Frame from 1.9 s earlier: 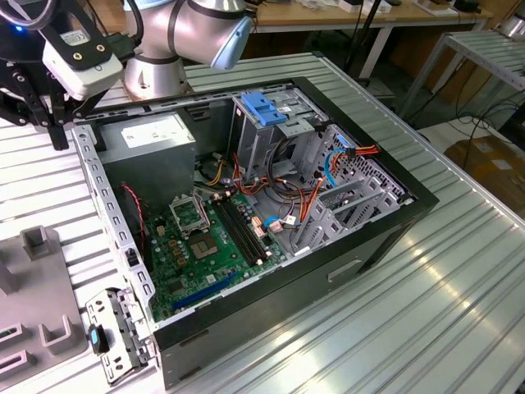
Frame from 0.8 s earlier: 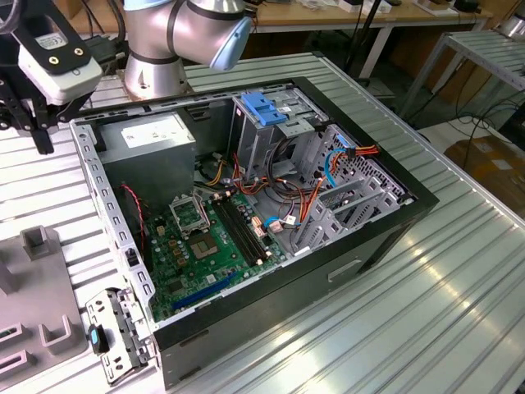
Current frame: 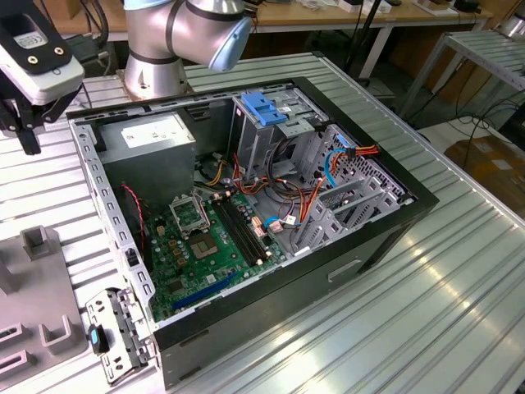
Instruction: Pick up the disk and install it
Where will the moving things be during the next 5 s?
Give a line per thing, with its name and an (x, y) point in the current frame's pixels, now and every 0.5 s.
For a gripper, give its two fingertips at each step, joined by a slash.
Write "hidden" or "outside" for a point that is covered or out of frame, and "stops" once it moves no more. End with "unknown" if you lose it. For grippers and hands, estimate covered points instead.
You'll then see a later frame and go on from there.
gripper: (38, 156)/(38, 156) (27, 157)/(26, 157) (15, 160)/(15, 160) (4, 163)/(4, 163) outside outside outside outside outside outside outside

